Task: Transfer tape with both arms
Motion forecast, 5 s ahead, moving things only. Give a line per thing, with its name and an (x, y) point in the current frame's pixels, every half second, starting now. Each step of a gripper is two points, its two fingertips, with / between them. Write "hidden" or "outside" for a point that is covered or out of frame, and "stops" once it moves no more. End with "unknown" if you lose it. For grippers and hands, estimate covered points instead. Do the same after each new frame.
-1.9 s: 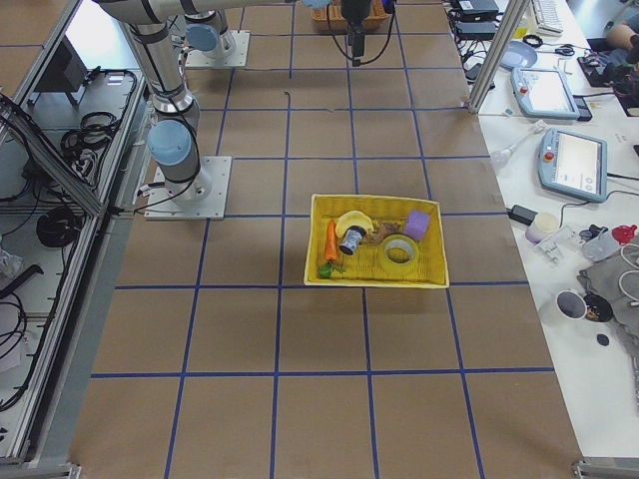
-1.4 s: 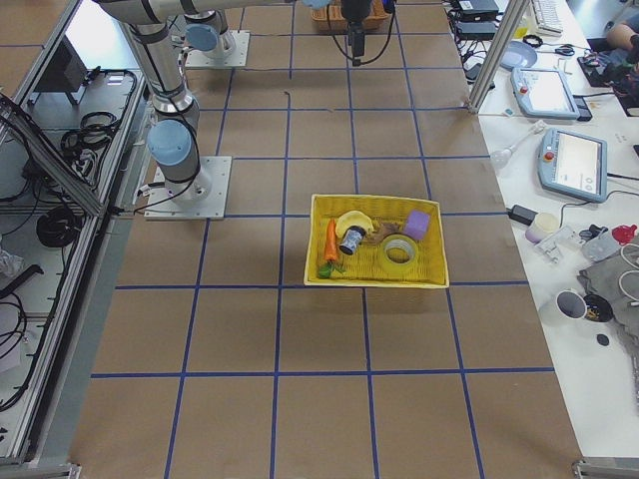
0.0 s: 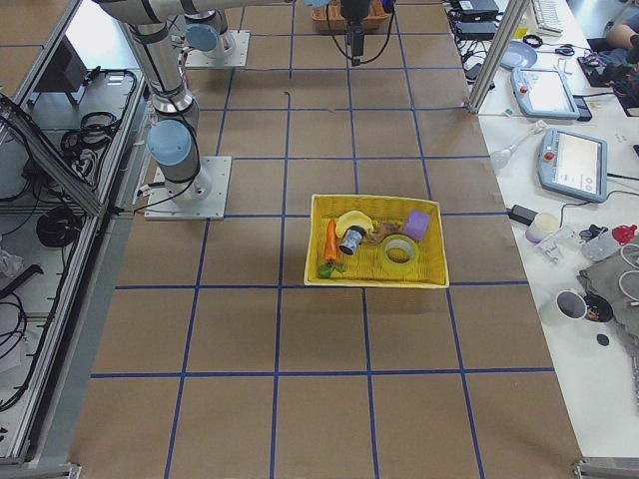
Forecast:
yellow tape roll: (398, 254) (398, 254) (398, 254) (398, 254) (398, 254) (398, 254) (400, 235) (398, 203) (390, 146) (384, 110) (384, 106)
robot's right gripper: (352, 47)/(356, 66) (352, 48)/(356, 66) (363, 77)/(370, 97) (381, 162)/(398, 184) (383, 221)/(406, 239) (382, 237)/(400, 251) (385, 240)/(390, 244) (385, 182)/(390, 186) (384, 118)/(387, 122) (377, 87)/(378, 91) (384, 89)/(384, 94)

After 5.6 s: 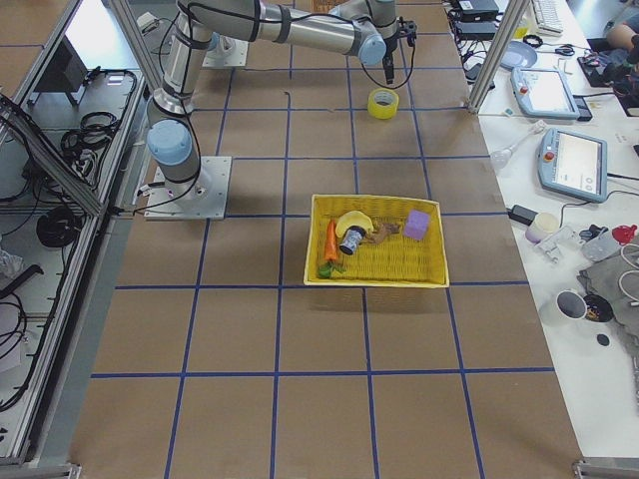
yellow tape roll: (383, 103) (383, 103) (383, 103) (383, 103) (384, 103) (385, 101) (386, 100) (390, 86) (395, 56) hidden hidden
robot's left gripper: outside outside/(366, 6) (380, 39)/(383, 51) (383, 73)/(385, 86) (383, 84)/(384, 97) (384, 89)/(385, 102) (384, 94)/(385, 102) (389, 82)/(389, 85) (391, 30)/(392, 33) outside outside
robot's right gripper: (387, 65)/(390, 83) (366, 53)/(371, 71) (346, 62)/(349, 78) (367, 57)/(369, 77) stops

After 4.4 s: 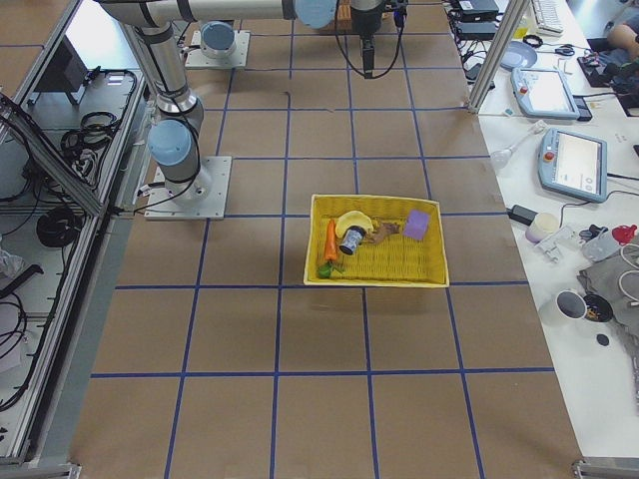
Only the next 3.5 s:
robot's left gripper: outside/(369, 2) outside (359, 2)/(359, 4) outside/(362, 2) outside outside/(369, 11) outside outside

